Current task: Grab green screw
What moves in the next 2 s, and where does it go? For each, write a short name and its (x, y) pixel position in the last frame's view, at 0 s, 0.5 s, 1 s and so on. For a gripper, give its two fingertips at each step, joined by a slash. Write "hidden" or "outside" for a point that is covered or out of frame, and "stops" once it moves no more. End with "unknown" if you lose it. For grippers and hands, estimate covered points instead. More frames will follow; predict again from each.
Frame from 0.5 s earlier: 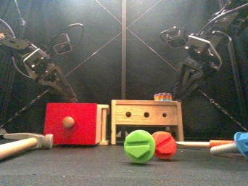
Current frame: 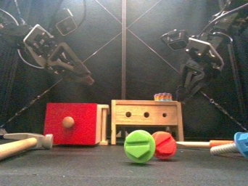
left gripper: (90, 85)/(93, 82) (109, 95)/(121, 97) (108, 129)/(135, 116) (118, 142)/(143, 128) (129, 156)/(151, 139)
right gripper: (182, 103)/(178, 100) (189, 108)/(185, 106) (191, 109)/(186, 106) stops

